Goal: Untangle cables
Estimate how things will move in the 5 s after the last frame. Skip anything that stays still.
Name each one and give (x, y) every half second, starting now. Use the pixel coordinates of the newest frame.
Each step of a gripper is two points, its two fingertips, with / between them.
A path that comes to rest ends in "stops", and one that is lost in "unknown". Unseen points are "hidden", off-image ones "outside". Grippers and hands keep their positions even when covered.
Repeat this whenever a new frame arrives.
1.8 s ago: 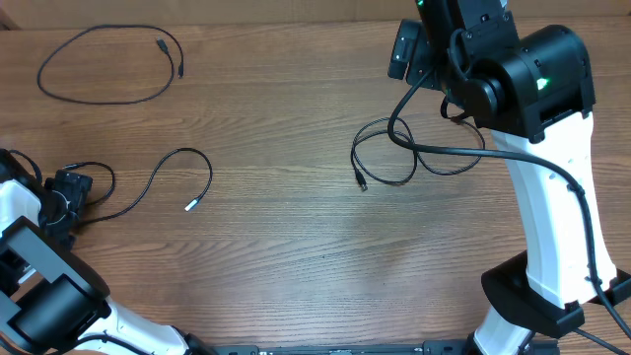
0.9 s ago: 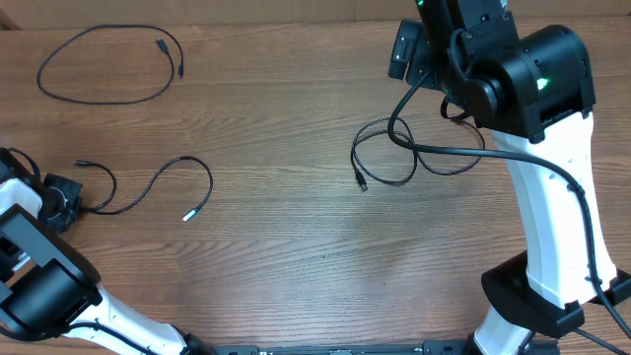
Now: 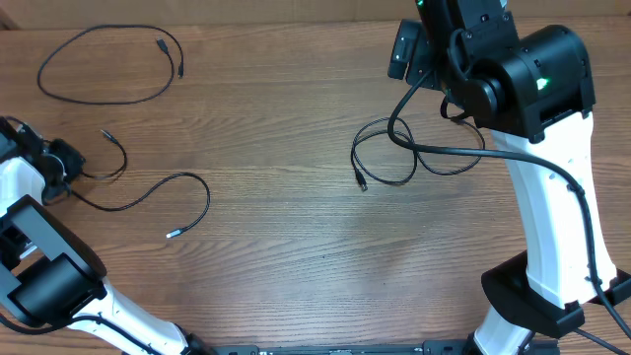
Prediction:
black cable with silver plug: (101, 183) (101, 183) (101, 183) (101, 183) (101, 182) (99, 178) (95, 169) stops
robot's left gripper: (74, 166)/(75, 164) (74, 200)/(100, 162) (111, 191)/(125, 149) (151, 197)/(179, 162) (177, 193)/(196, 161) (180, 172)/(182, 167) (176, 154)/(176, 154) (165, 147)/(171, 132) (208, 108)/(231, 80) (256, 145)/(300, 136) (301, 141)/(346, 140)
robot's right gripper: (409, 50)/(476, 64) (409, 49)/(476, 64) (409, 49)/(476, 64) (409, 49)/(476, 64) (409, 50)/(476, 64) (409, 50)/(476, 64) (409, 50)/(476, 64) (409, 50)/(476, 64) (409, 50)/(476, 64) (409, 49)/(476, 64) (422, 49)/(489, 59)

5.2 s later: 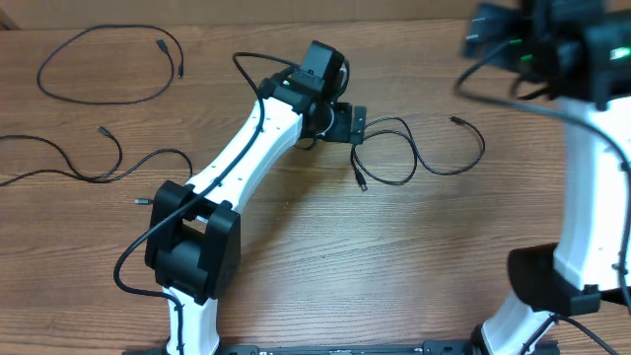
thin black cable with black plugs: (414, 152) (415, 152) (416, 150) (384, 131) (321, 119) (197, 199) (150, 227) (138, 205) (79, 253) (65, 263) (62, 264)
robot's left gripper: (317, 128)/(362, 130) (343, 130)/(381, 132) (373, 148)/(373, 148) (364, 93)/(364, 93) (289, 69)/(289, 69) (175, 161)/(175, 161) (115, 188)/(115, 188) (72, 175)/(72, 175) outside outside outside
robot's right gripper: (492, 34)/(558, 56) (554, 31)/(610, 68) stops

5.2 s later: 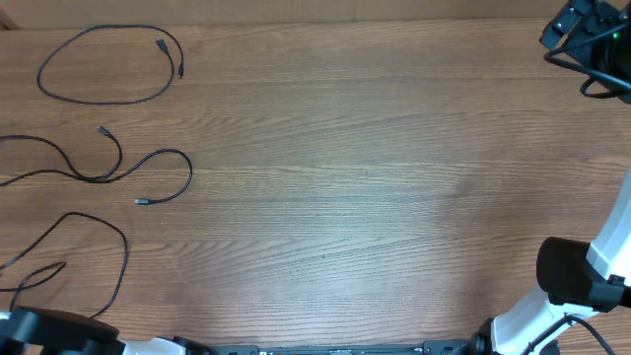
thin black cable with black plugs: (61, 264) (75, 262) (77, 265) (77, 265) (77, 266) (78, 267) (80, 271) stops
robot's left gripper: outside (57, 292)/(57, 289) (61, 299)/(59, 293) (49, 314)/(47, 296) (45, 325)/(46, 300) (51, 266)/(56, 224) (97, 289)/(98, 287) (70, 285)/(72, 280) (97, 185)/(109, 142) (188, 193)/(229, 179) (167, 301)/(232, 314)

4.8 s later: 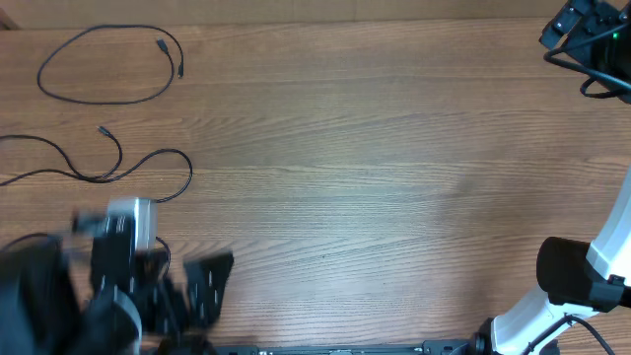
robot's left gripper: (173, 252)/(231, 252) (166, 339)/outside (174, 317)/(236, 328) (189, 246)/(246, 269) (194, 206)/(251, 233) (198, 191)/(253, 215) (172, 200)/(225, 202) (159, 211)/(213, 206) stops

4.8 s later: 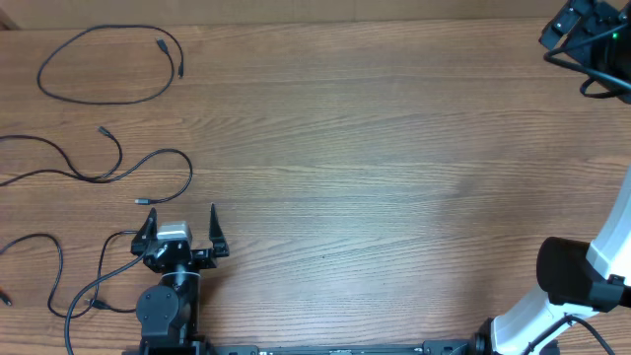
robot's right gripper: (550, 31)/(604, 68) (550, 31)/(604, 68) (553, 31)/(609, 69) (629, 64)/outside outside (520, 149)/(585, 150) (472, 202)/(534, 188) (457, 198)/(513, 187) (449, 199)/(501, 191) stops

